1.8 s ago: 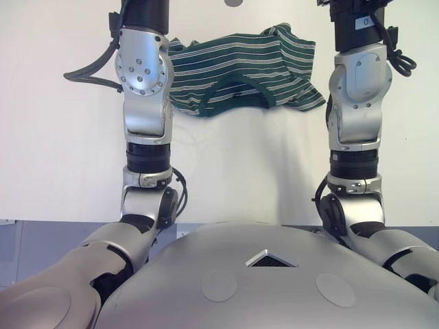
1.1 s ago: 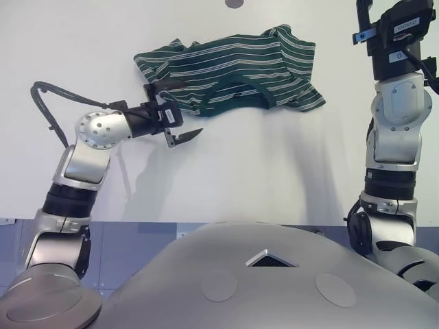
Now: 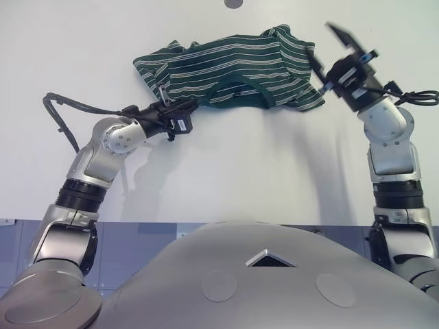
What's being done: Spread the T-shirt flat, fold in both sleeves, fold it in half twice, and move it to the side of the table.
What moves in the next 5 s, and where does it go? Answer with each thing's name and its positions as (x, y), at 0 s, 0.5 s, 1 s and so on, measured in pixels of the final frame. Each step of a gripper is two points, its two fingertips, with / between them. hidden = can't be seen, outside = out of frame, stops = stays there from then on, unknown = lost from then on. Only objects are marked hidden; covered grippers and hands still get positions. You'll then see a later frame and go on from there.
green striped T-shirt: (234, 72) (234, 69) (233, 66) (232, 59) (228, 40) (223, 21) (229, 15) (235, 10) (238, 20) (235, 52) (232, 84)
left gripper: (197, 100)/(198, 105) (196, 89)/(198, 93) (196, 78)/(197, 82) (195, 69)/(197, 73) outside outside outside outside outside outside (193, 134)/(191, 138)
right gripper: (305, 47)/(327, 23) (296, 54)/(311, 37) (288, 62)/(296, 52) (281, 68)/(283, 64) outside outside outside outside (278, 26)/(278, 22) (284, 74)/(284, 70) (289, 121)/(289, 118)

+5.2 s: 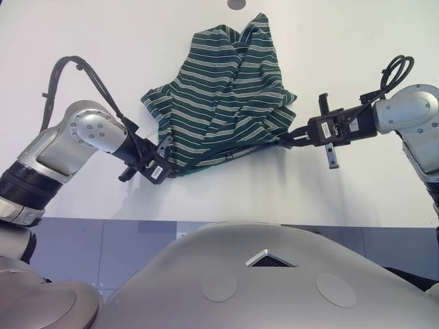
green striped T-shirt: (223, 106) (226, 113) (227, 112) (231, 108) (235, 104) (242, 128) (244, 130) (242, 116) (240, 111) (241, 114) (241, 119)
left gripper: (178, 170)/(176, 174) (176, 136)/(171, 156) (165, 84)/(165, 115) (169, 66)/(179, 96) (174, 49)/(192, 76) (197, 110)/(205, 135) (229, 68)/(232, 99) (246, 32)/(250, 60) (259, 46)/(265, 68) (257, 48)/(265, 69) (240, 39)/(250, 62)
right gripper: (279, 143)/(279, 138) (299, 149)/(299, 135) (316, 108)/(318, 83) outside outside (274, 171)/(272, 149) (286, 82)/(295, 59) (286, 31)/(304, 12) (276, 30)/(297, 16) (274, 35)/(295, 21) (278, 51)/(296, 34)

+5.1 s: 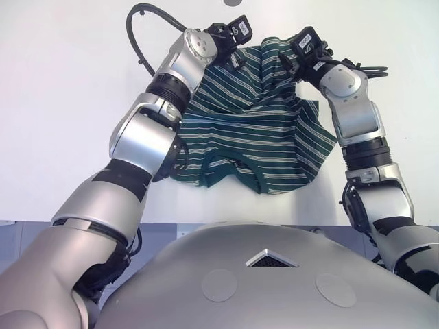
green striped T-shirt: (241, 120) (242, 122) (242, 125) (243, 127) (243, 127) (245, 130) (246, 131) (246, 131) (246, 131) (244, 128) (235, 118)
left gripper: (237, 37)/(247, 60) (239, 55)/(246, 73) (242, 72)/(246, 85) (245, 90)/(246, 98) (219, 70)/(218, 77) (218, 99)/(215, 112) (241, 108)/(236, 131) (248, 115)/(241, 134) (244, 102)/(241, 113) (241, 92)/(241, 96) outside
right gripper: (279, 54)/(296, 37) (284, 42)/(303, 25) (289, 30)/(310, 14) (295, 19)/(318, 2) (293, 19)/(316, 3) (294, 21)/(316, 5) (295, 22)/(317, 6) (297, 22)/(319, 7) (299, 24)/(321, 8) (298, 33)/(319, 17) (284, 72)/(304, 54)

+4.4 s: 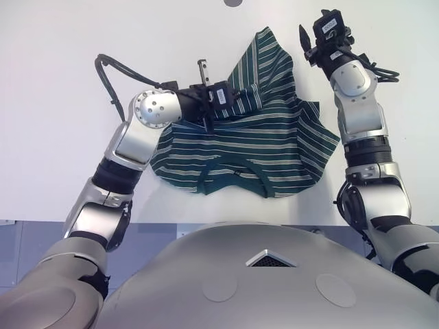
green striped T-shirt: (246, 130) (236, 120) (227, 109) (226, 109) (232, 124) (235, 123) (238, 115) (242, 107) (244, 103) stops
left gripper: (241, 92)/(241, 96) outside outside outside outside outside outside outside (185, 96)/(188, 100) (169, 112)/(172, 117) (154, 129)/(156, 133)
right gripper: (300, 25)/(322, 10) (287, 64)/(307, 47) (274, 104)/(292, 84) (286, 175)/(291, 156) (288, 172)/(294, 153) (276, 94)/(287, 74) (280, 61)/(297, 46) (284, 29)/(306, 17) (289, 15)/(314, 4) (295, 27)/(319, 14) (300, 40)/(324, 25)

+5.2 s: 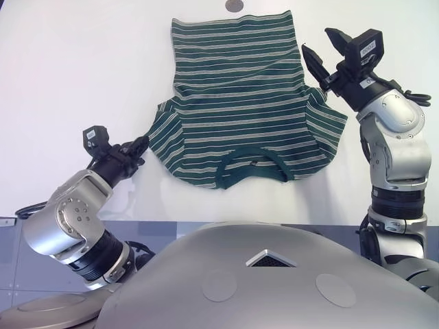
left gripper: (147, 136)/(150, 140) (153, 126)/(155, 130) (158, 116)/(160, 120) (182, 128)/(184, 131) (196, 124)/(205, 130) (162, 82)/(177, 85) (142, 59)/(156, 60) stops
right gripper: (303, 45)/(326, 29) (299, 49)/(322, 32) (296, 53)/(318, 36) (293, 56)/(315, 39) (293, 56)/(314, 39) (323, 99)/(342, 94) (339, 121)/(354, 127) (332, 113)/(345, 121) (329, 112)/(343, 120) (327, 111)/(340, 116) (318, 100)/(323, 99)

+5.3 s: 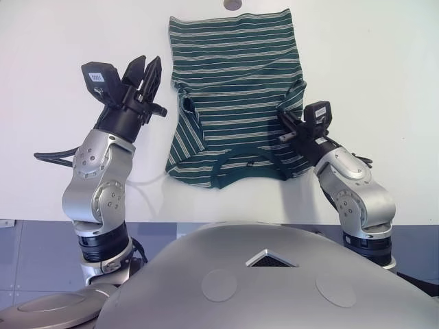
green striped T-shirt: (239, 100) (239, 100) (239, 99) (239, 99) (239, 100) (239, 100) (237, 106) (235, 126) (235, 105) (235, 91) (235, 85)
left gripper: (145, 56)/(159, 56) (143, 55)/(158, 56) (141, 69)/(160, 96) (153, 98)/(166, 124) (165, 127)/(171, 152) (175, 151)/(176, 172) (179, 165)/(178, 169) (182, 181)/(180, 186) (188, 108)/(187, 114) (184, 70)/(184, 75) (176, 56)/(176, 62)
right gripper: (279, 113)/(283, 110) (263, 112)/(276, 106) (341, 71)/(362, 45) (329, 104)/(342, 81) (318, 137)/(322, 117) (307, 162)/(306, 147) (301, 164)/(301, 160) (298, 185)/(298, 179) (293, 118)/(293, 112) (295, 73)/(296, 68) (290, 58)/(292, 53)

